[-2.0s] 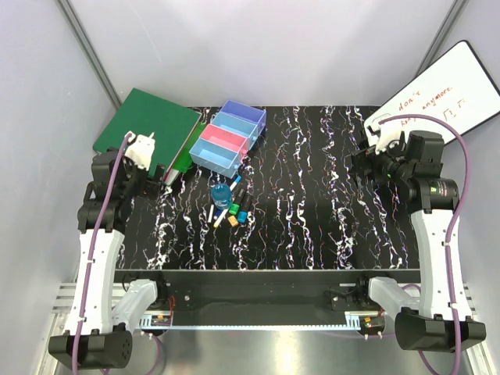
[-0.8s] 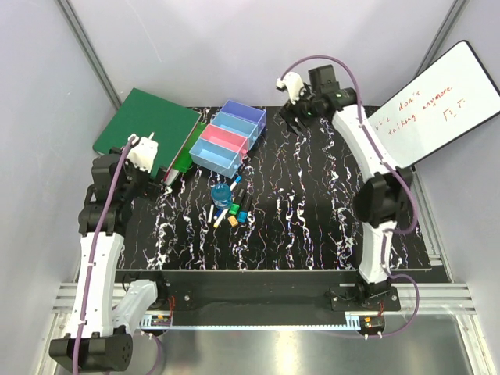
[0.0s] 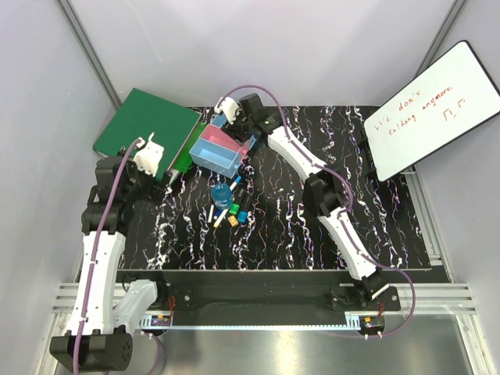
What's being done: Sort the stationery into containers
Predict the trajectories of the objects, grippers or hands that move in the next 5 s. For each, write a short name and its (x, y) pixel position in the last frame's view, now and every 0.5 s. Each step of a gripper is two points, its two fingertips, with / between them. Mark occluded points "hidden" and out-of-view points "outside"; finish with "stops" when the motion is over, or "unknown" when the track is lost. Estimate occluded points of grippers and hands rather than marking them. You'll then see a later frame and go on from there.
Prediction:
four-bin colored organizer: (228, 138) (229, 138) (237, 139) (248, 139) (259, 149) (262, 154) (261, 158) (264, 161) stops
robot's left gripper: (134, 171)/(163, 184) (134, 170)/(163, 184) (136, 170)/(165, 184) (139, 169)/(167, 184) (140, 166)/(168, 182) (141, 163)/(169, 180) (142, 163)/(170, 180) (144, 163)/(172, 180) (145, 163)/(172, 180) (146, 164)/(173, 181) (170, 177)/(192, 190)
robot's right gripper: (232, 141)/(241, 126) (234, 140)/(241, 130) (240, 136)/(242, 134) (252, 141)/(254, 140) (263, 153)/(266, 153) (264, 159)/(267, 159) (259, 163)/(262, 163) (263, 167)/(265, 167) (263, 167)/(266, 167) (260, 161)/(273, 161) (257, 117)/(276, 108)

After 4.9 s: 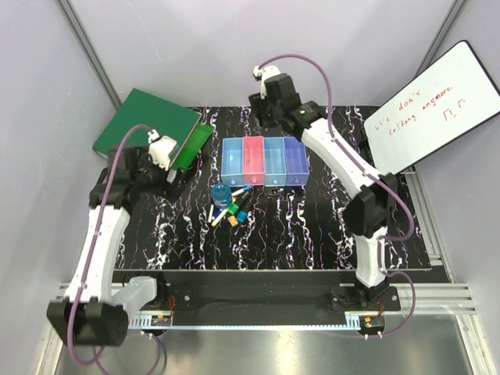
blue jar: (222, 196) (222, 196) (222, 196) (222, 196) (222, 196) (221, 188) (219, 173) (216, 165) (223, 157) (242, 154) (251, 157)
robot's left gripper: (163, 173)/(186, 187) (208, 190)/(225, 205) (211, 181)/(229, 196) (215, 180)/(233, 196) (216, 187)/(233, 201) (219, 190)/(231, 200) (209, 169)/(223, 182) (198, 148)/(214, 167) (213, 146)/(227, 170) (236, 143)/(248, 170) (243, 146)/(254, 172)
robot's right gripper: (255, 122)/(273, 115) (285, 102)/(308, 87) (288, 107)/(312, 91) (288, 107)/(312, 91) (289, 106)/(313, 91) (289, 109)/(312, 93) (292, 127)/(318, 112) (261, 145)/(277, 127) (262, 140)/(255, 138) (265, 144)/(256, 146) (264, 147)/(254, 149)

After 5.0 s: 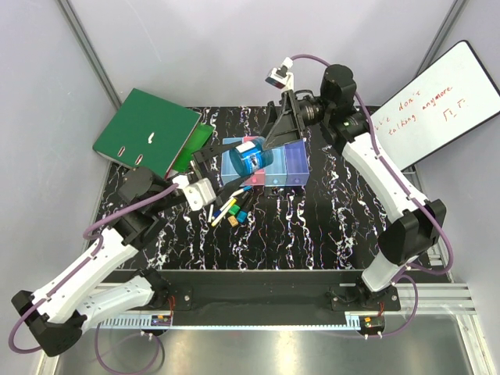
blue jar: (251, 157) (251, 157) (251, 157) (257, 136) (268, 86) (297, 103) (304, 131) (297, 147) (294, 147) stops
robot's left gripper: (243, 145)/(254, 171) (243, 144)/(254, 169) (240, 137)/(256, 172) (211, 152)/(232, 186) (197, 160)/(218, 193) (192, 161)/(214, 194) (186, 163)/(208, 195) (186, 167)/(208, 198) (189, 168)/(210, 200) stops
robot's right gripper: (263, 148)/(254, 151) (263, 153)/(257, 156) (263, 153)/(257, 155) (273, 143)/(266, 145) (276, 90)/(277, 90) (296, 107)/(313, 101) (301, 137)/(315, 122) (293, 152)/(303, 137) (290, 152)/(300, 138) stops

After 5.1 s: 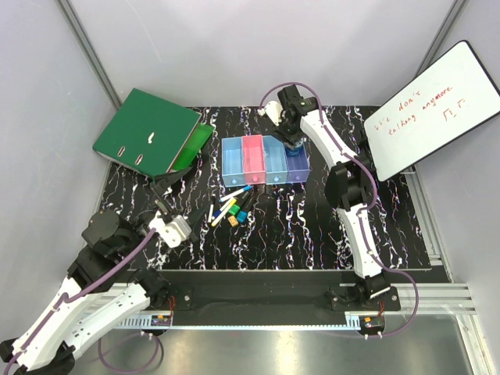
robot's left gripper: (192, 168)/(213, 200) (195, 168)/(215, 200) (203, 170)/(220, 202) (227, 195)/(233, 223) (236, 218)/(237, 238) (229, 209)/(235, 227) (229, 211)/(235, 227) (231, 209)/(237, 225) (234, 217)/(234, 218) (236, 198)/(237, 202) (265, 164)/(266, 169)
robot's right gripper: (289, 149)/(300, 135) (288, 154)/(301, 136) (289, 145)/(305, 125) (308, 113)/(334, 89) (309, 134)/(333, 111) (310, 134)/(334, 112) (310, 134)/(334, 112) (310, 134)/(334, 112) (309, 133)/(334, 111) (310, 131)/(334, 109) (319, 122)/(347, 101)

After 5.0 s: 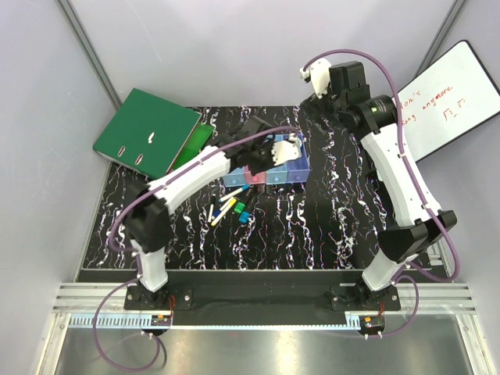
robot's left gripper: (265, 164)/(266, 169) (289, 158)/(289, 163) (301, 155)/(302, 169) (300, 148)/(303, 168) (283, 114)/(293, 141) (235, 184)/(244, 209) (242, 197)/(254, 219) (246, 208)/(258, 227) (247, 210)/(258, 226) (252, 214)/(255, 219) (252, 207)/(255, 212)
robot's right gripper: (319, 122)/(347, 101) (355, 101)/(388, 85) (361, 95)/(397, 81) (362, 95)/(398, 82) (362, 96)/(398, 83) (360, 99)/(396, 85) stops

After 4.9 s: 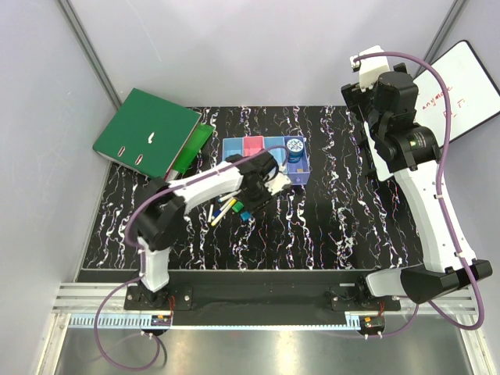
black highlighter with blue cap: (252, 209) (237, 160) (235, 151) (230, 150) (230, 154) (230, 160) (232, 161) (233, 162) (233, 162) hidden hidden
robot's left gripper: (251, 211)/(255, 216) (240, 160)/(246, 163) (234, 154)/(239, 156) (229, 151)/(234, 153) (229, 153)/(234, 155) (228, 162)/(233, 164) (229, 153)/(243, 158) (232, 139)/(246, 146) (221, 182)/(228, 189) (232, 191)/(239, 201) (239, 201)/(246, 211)
robot's right gripper: (358, 102)/(395, 88) (358, 104)/(394, 90) (357, 105)/(393, 91) (353, 107)/(391, 91) (349, 108)/(387, 92) stops

